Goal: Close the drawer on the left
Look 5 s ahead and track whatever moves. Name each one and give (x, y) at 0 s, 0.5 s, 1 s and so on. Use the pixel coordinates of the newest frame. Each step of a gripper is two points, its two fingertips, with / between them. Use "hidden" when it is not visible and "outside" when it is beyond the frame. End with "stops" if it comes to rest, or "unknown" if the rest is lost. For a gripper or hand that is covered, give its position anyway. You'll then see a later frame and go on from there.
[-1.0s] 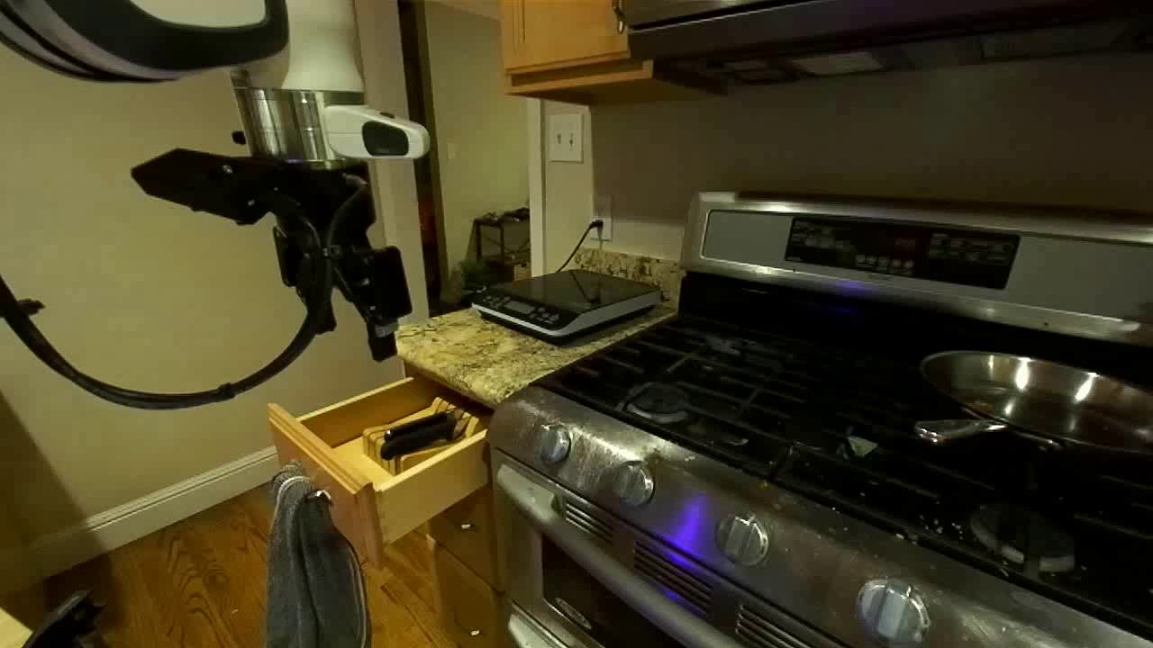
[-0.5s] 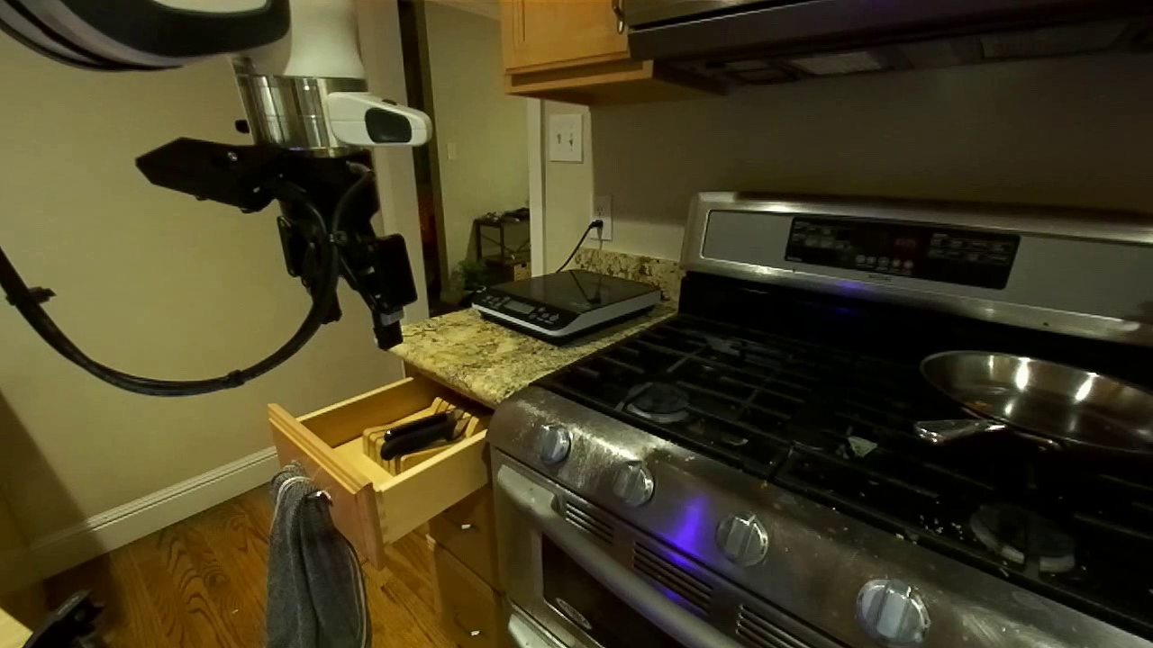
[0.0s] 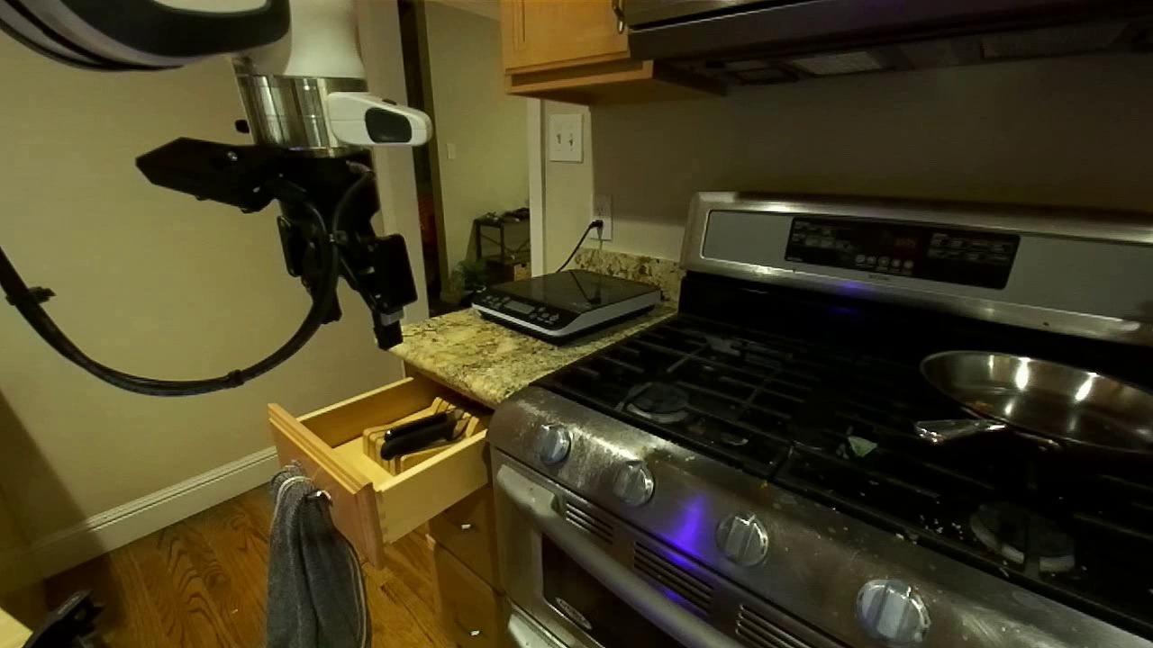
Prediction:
gripper: (392, 343)/(336, 321) (392, 343)/(336, 321) (392, 343)/(336, 321) (392, 343)/(336, 321) (392, 343)/(336, 321) (392, 343)/(336, 321) (338, 329)/(276, 323) (331, 329)/(268, 325) (319, 332)/(253, 331) (289, 362)/(227, 365) (267, 395)/(213, 394)

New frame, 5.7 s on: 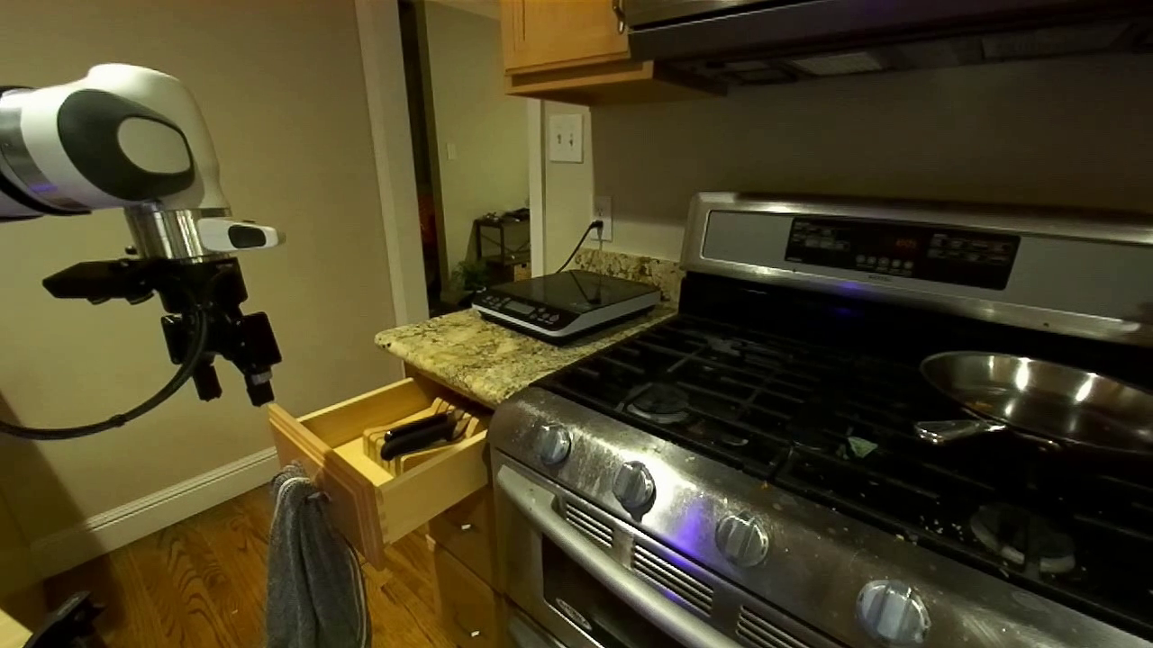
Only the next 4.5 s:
wooden drawer: (380, 461) (380, 461) (380, 461) (385, 459) (393, 455) (413, 445) (433, 434) (442, 426) stops
gray towel: (314, 569) (314, 569) (314, 569) (318, 569) (330, 567) (358, 559) (398, 545) (425, 531) stops
wooden knife block with knives: (422, 437) (422, 437) (422, 437) (425, 435) (434, 431) (460, 420) hidden hidden hidden hidden
gripper: (265, 400)/(217, 395) (251, 442)/(227, 420) (252, 467)/(239, 439) (296, 469)/(282, 442) (320, 475)/(305, 448) (355, 455)/(338, 440) (392, 406)/(385, 404) (389, 403)/(387, 402) (328, 433)/(324, 431) (246, 480)/(227, 465)

